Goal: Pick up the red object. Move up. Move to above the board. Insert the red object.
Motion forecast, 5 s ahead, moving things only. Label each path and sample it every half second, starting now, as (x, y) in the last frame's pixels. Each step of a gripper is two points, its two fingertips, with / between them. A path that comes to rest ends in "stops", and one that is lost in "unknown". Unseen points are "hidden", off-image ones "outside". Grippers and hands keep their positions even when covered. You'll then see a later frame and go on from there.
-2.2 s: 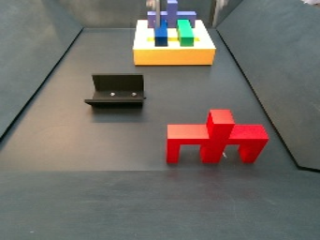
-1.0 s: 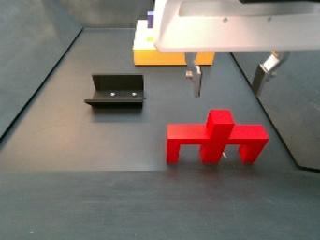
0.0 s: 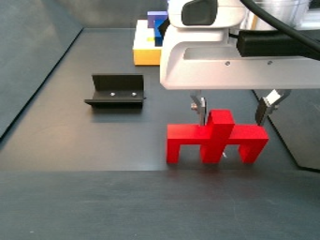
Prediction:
red three-legged block: (217, 137) (217, 137) (222, 137) (230, 136) (232, 134) (234, 134) (238, 116) (234, 71) (228, 21) hidden hidden
gripper: (202, 120)/(256, 121) (205, 124)/(259, 124) (204, 124)/(258, 123) (220, 120)/(244, 119) (222, 120)/(246, 119) (224, 121)/(248, 120) (224, 101)/(249, 101) (250, 29)/(285, 28) outside outside outside

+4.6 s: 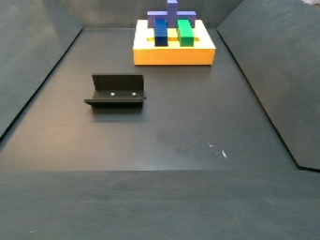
red three-legged block: hidden hidden hidden hidden hidden (173, 5) (168, 6) (169, 7) (173, 9) (175, 11) (175, 12)

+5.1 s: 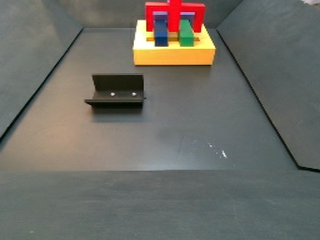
red three-legged block: (174, 13) (175, 16) (175, 22) (175, 23) (174, 23) (173, 24) (173, 24) (172, 24) (172, 25) (173, 27) (173, 28)
gripper: outside outside (169, 8)/(182, 8) (168, 8)/(181, 8) (165, 9)/(179, 9) (165, 10)/(179, 9) (164, 10)/(178, 10) (164, 11)/(177, 10) (164, 11)/(177, 10) (164, 13)/(177, 12) (168, 18)/(181, 18)

